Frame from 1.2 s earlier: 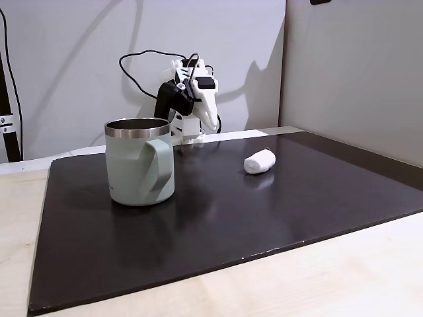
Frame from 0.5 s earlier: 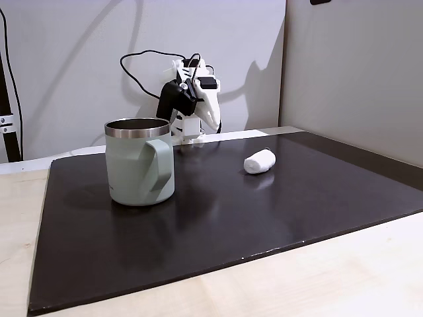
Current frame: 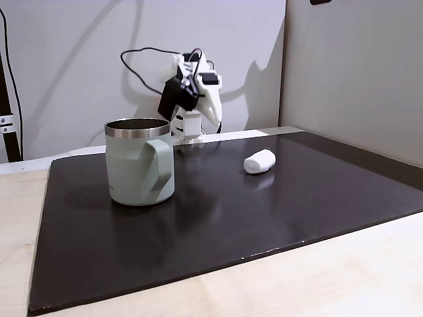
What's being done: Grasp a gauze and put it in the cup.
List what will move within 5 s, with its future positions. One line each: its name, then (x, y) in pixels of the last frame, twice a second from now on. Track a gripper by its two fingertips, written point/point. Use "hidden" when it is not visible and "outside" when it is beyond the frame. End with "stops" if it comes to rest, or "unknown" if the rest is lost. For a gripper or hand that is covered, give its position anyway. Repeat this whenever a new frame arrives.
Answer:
white gauze roll: (260, 162) (260, 162) (260, 162) (260, 162) (257, 161) (252, 153) (251, 137) (209, 113) (168, 90) (134, 71) hidden
white robot gripper: (220, 124)/(217, 126) (229, 92)/(226, 96) (256, 116)/(234, 114) (273, 143)/(244, 137) (270, 162)/(246, 154) (261, 157)/(247, 152) (258, 141)/(247, 135) (218, 117)/(212, 115) (178, 94)/(177, 95) (145, 76)/(149, 81) (141, 81)/(147, 90)

